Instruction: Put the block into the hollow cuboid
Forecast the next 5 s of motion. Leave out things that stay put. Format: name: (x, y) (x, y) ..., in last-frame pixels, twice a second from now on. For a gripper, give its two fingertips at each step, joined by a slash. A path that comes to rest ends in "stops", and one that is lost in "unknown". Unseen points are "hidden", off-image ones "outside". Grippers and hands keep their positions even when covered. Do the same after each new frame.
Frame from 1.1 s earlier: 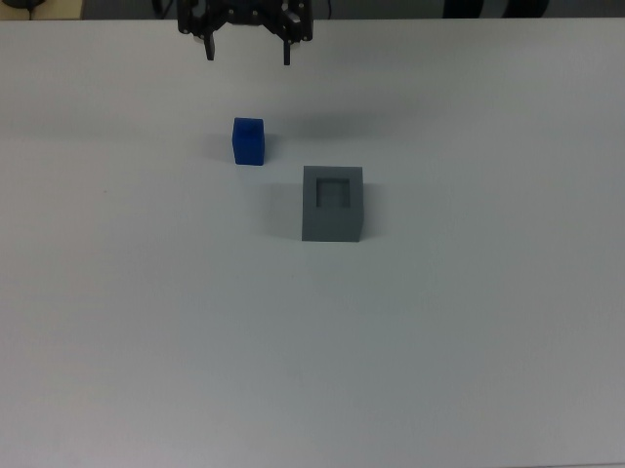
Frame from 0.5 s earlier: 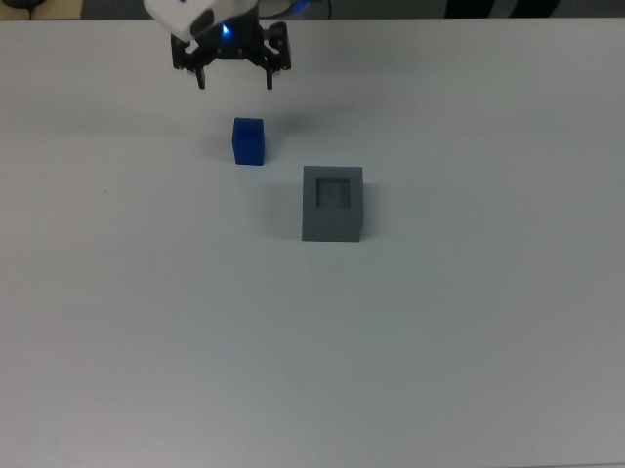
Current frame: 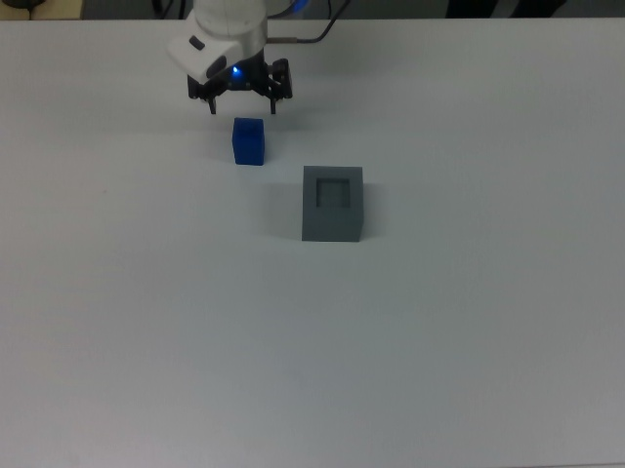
blue block: (248, 141) (248, 141) (246, 139) (262, 137) (322, 170) (332, 178) (338, 180) (339, 182) (333, 181) (332, 179) (337, 176)
gripper: (218, 111)/(273, 110) (223, 132)/(274, 131) (233, 133)/(262, 133) (243, 123)/(276, 122) (308, 162)/(341, 159) (315, 164)/(347, 167) (328, 170)/(361, 173) (327, 171)/(359, 173) (318, 173)/(350, 174) (316, 169)/(348, 169) (322, 165)/(354, 166)

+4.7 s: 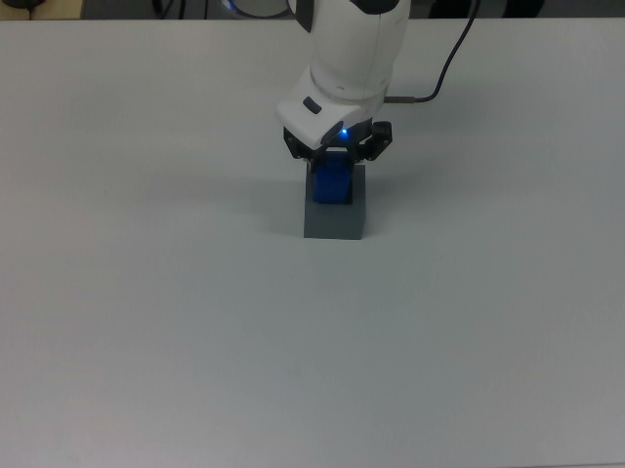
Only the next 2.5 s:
blue block: (332, 177) (339, 176) (348, 173) (346, 173) (344, 175) (343, 177)
gripper: (317, 167)/(349, 168) (325, 164)/(356, 166) (335, 162)/(367, 164) (334, 161)/(366, 164) (331, 163)/(362, 165) (313, 158)/(369, 161)

